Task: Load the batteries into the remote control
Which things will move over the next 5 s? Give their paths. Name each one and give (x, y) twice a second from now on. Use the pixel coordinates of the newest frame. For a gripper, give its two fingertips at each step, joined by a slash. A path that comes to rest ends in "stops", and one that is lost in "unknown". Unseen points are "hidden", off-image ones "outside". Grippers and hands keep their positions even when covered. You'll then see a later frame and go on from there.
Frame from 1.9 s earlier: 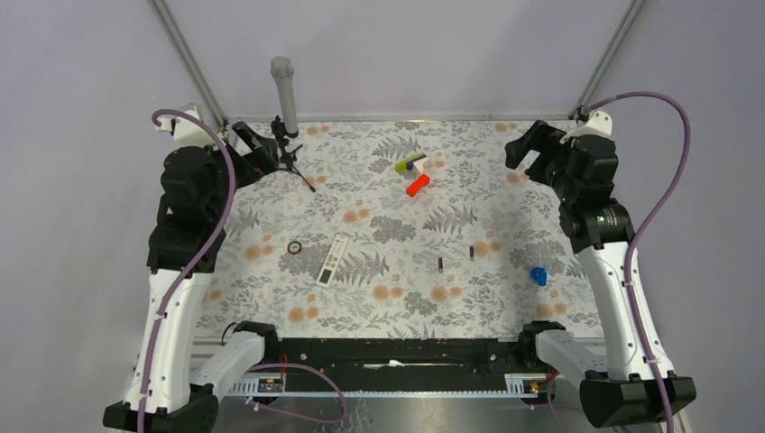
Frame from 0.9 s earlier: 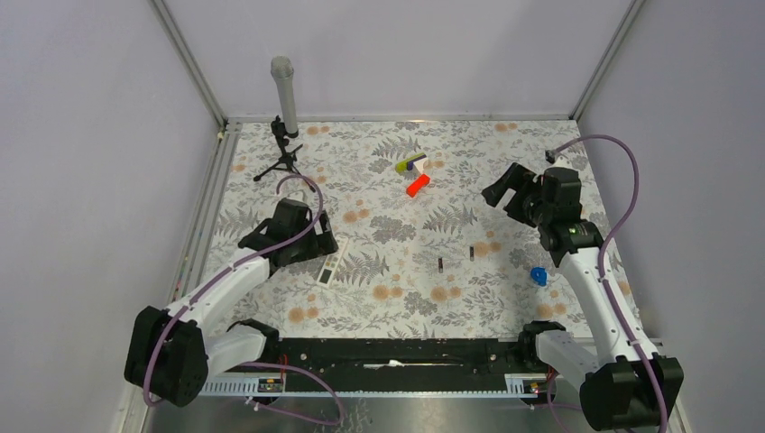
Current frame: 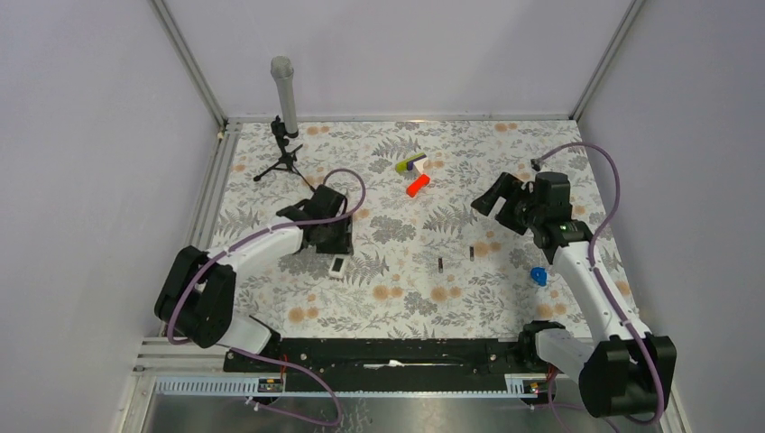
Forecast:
white remote control: (342, 252) (385, 239) (393, 239) (390, 242) (384, 210) (385, 208) (384, 211) (383, 215) (381, 215) (378, 213) (375, 210)
white battery cover: hidden (410, 222) (408, 225) (405, 230) (402, 210) (402, 205) (401, 206) (401, 208) (399, 208) (396, 206) (397, 201)
robot's left gripper: (341, 252)/(351, 252) (392, 230)/(397, 232) (395, 238)/(397, 240) (395, 240)/(397, 242) (375, 201)/(393, 214) (372, 206)/(387, 218) (378, 215)/(381, 218) (385, 222)/(387, 224) (388, 221)/(390, 221) (383, 219)/(384, 220) (379, 215)/(381, 215)
robot's right gripper: (472, 203)/(496, 215) (417, 199)/(429, 193) (409, 225)/(412, 213) (403, 226)/(403, 222) (394, 202)/(399, 207) (389, 196)/(394, 206) (386, 186)/(395, 207) (399, 199)/(404, 194) (395, 207)/(398, 204) (393, 206)/(395, 204) (390, 199)/(398, 197)

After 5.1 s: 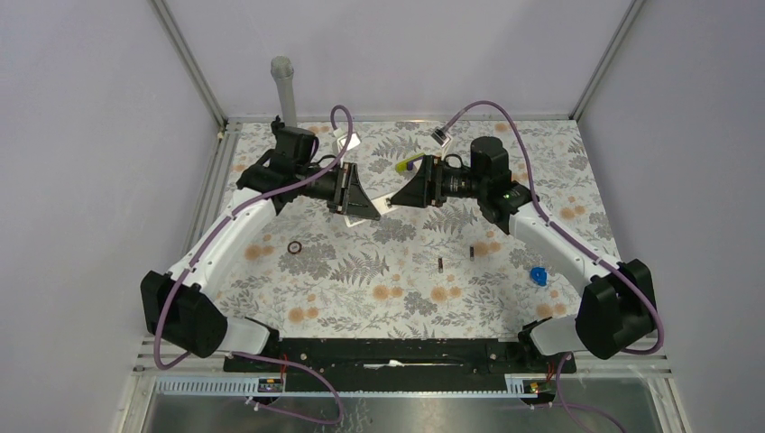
white remote control: (374, 209) (374, 211) (373, 208) (359, 216) (348, 218) (354, 211) (371, 225) (375, 236) (374, 226) (372, 194) (374, 173)
white battery cover: (398, 200) (405, 199) (410, 198) (409, 205) (431, 242) stops
robot's left gripper: (379, 215)/(381, 216) (377, 218)/(380, 218) (373, 217)/(376, 217) (360, 223)/(364, 222) (349, 225)/(354, 225) (353, 218)/(357, 219) (380, 235)/(383, 237) (383, 240)/(384, 242) (379, 234)/(382, 248) (364, 189)/(370, 195) (372, 173)/(374, 172)
robot's right gripper: (391, 199)/(400, 198) (397, 200)/(405, 200) (404, 201)/(407, 201) (407, 208)/(407, 208) (422, 235)/(423, 235) (429, 228)/(451, 235) (398, 218)/(409, 207) (394, 233)/(399, 220) (390, 229)/(390, 226) (393, 202)/(393, 199) (389, 182)/(390, 181)

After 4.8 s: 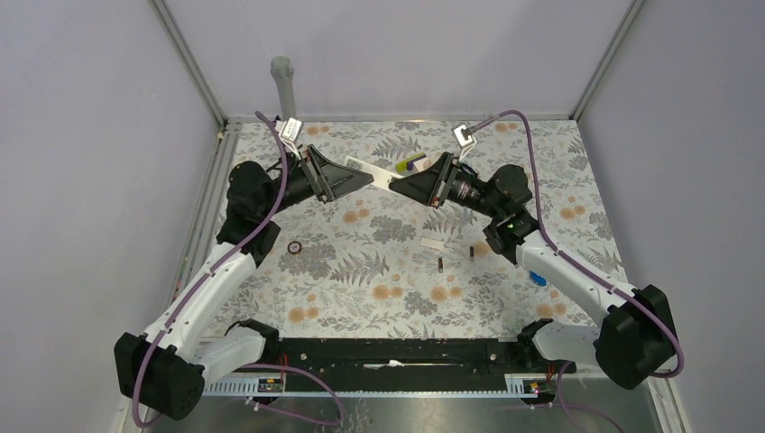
white remote control: (374, 175) (372, 168) (371, 170) (359, 182) (354, 189) (354, 190) (354, 190) (354, 191) (358, 195) (376, 204) (385, 225)
small black battery: (440, 264) (440, 264) (440, 264) (440, 264) (440, 264) (440, 264) (440, 264) (440, 264) (440, 259) (427, 215) (408, 228)
robot's left gripper: (371, 177)/(373, 176) (373, 165)/(374, 163) (374, 168)/(376, 167) (351, 175)/(354, 175) (349, 180)/(352, 181) (349, 181)/(352, 181) (349, 182)/(352, 183) (349, 183)/(352, 184) (351, 187)/(354, 188) (373, 196)/(375, 196) (382, 216)/(384, 214)
robot's right gripper: (390, 184)/(391, 183) (388, 178)/(388, 178) (387, 184)/(395, 185) (435, 188)/(458, 192) (466, 238)/(482, 241) (439, 250)/(451, 251) (435, 260)/(445, 261) (438, 262)/(444, 262) (442, 259)/(442, 259) (424, 206)/(424, 206) (405, 224)/(405, 224)

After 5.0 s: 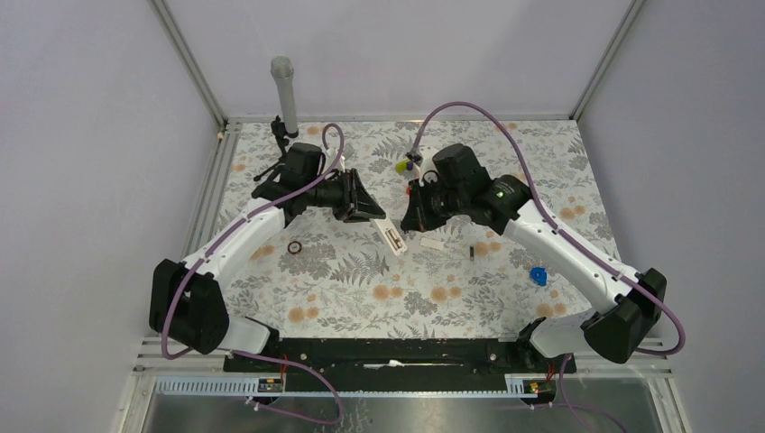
white remote control: (386, 227) (384, 234) (384, 234) (384, 234) (384, 233) (382, 232) (381, 230) (380, 228) (379, 228) (374, 224) (371, 215)
small black battery: (406, 230) (397, 245) (397, 245) (397, 246) (397, 246) (396, 245) (394, 244) (393, 243) (392, 243) (387, 238) (383, 227)
robot's right gripper: (403, 225)/(403, 225) (398, 238)/(398, 238) (398, 239)/(398, 239) (398, 241)/(398, 241) (397, 242)/(398, 241) (395, 243)/(397, 241) (394, 244)/(397, 242) (393, 241)/(399, 237) (389, 237)/(400, 232) (385, 237)/(401, 231) (380, 227)/(402, 221)

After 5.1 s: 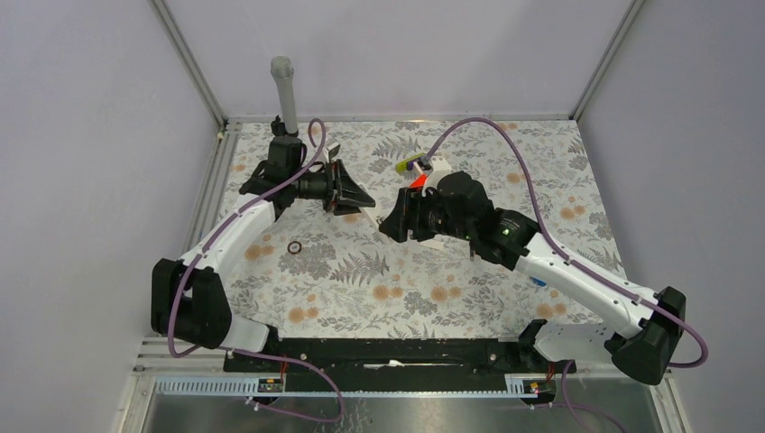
white remote control: (371, 213) (372, 204) (374, 203) (375, 205) (375, 205) (375, 204) (376, 201) (379, 194) stops
small black battery: (382, 225) (384, 216) (385, 214) (386, 214) (386, 213) (386, 213) (387, 209) (391, 200) (393, 196) stops
robot's left gripper: (373, 206)/(375, 203) (374, 197)/(375, 194) (374, 197)/(375, 193) (374, 196)/(375, 192) (374, 196)/(375, 192) (374, 196)/(376, 192) (374, 194)/(375, 190) (374, 187)/(374, 183) (374, 182)/(374, 177) stops
robot's right gripper: (380, 227)/(399, 222) (376, 225)/(398, 221) (386, 217)/(400, 215) (389, 217)/(400, 216) (385, 214)/(397, 213) (386, 211)/(402, 211) (386, 209)/(410, 212) (390, 194)/(399, 206) (398, 187)/(400, 198) stops

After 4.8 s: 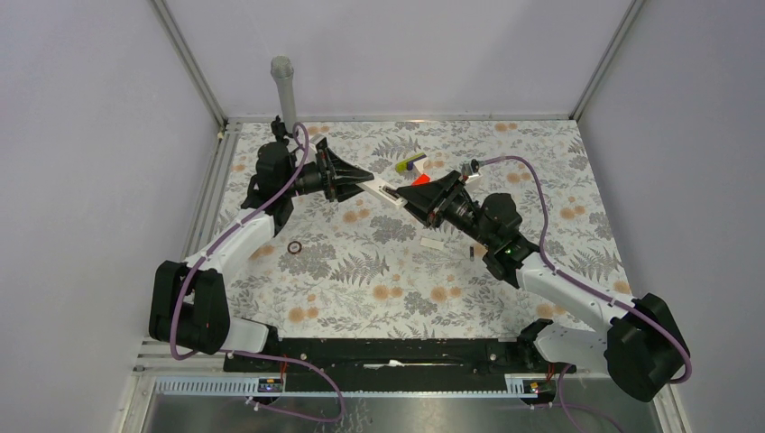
white remote control: (380, 189) (377, 188) (371, 187) (362, 191) (356, 194) (357, 195) (357, 196) (356, 196) stops
small black battery: (392, 193) (390, 192) (383, 195) (375, 203) (369, 208) (369, 208) (370, 210) (369, 209) (368, 209) stops
robot's left gripper: (374, 181)/(374, 176) (372, 180)/(372, 175) (367, 179)/(368, 176) (356, 187)/(358, 186) (351, 185)/(354, 185) (351, 186)/(354, 186) (352, 188)/(354, 189) (352, 189)/(354, 189) (351, 188)/(353, 189) (349, 186)/(352, 187) (345, 186)/(348, 186)
robot's right gripper: (398, 189)/(398, 196) (396, 190)/(396, 195) (399, 192)/(411, 203) (414, 180)/(437, 186) (462, 232)/(480, 236) (467, 249)/(481, 251) (471, 257)/(477, 258) (468, 258)/(470, 258) (462, 246)/(467, 255) (451, 218)/(467, 222) (462, 257)/(472, 242)

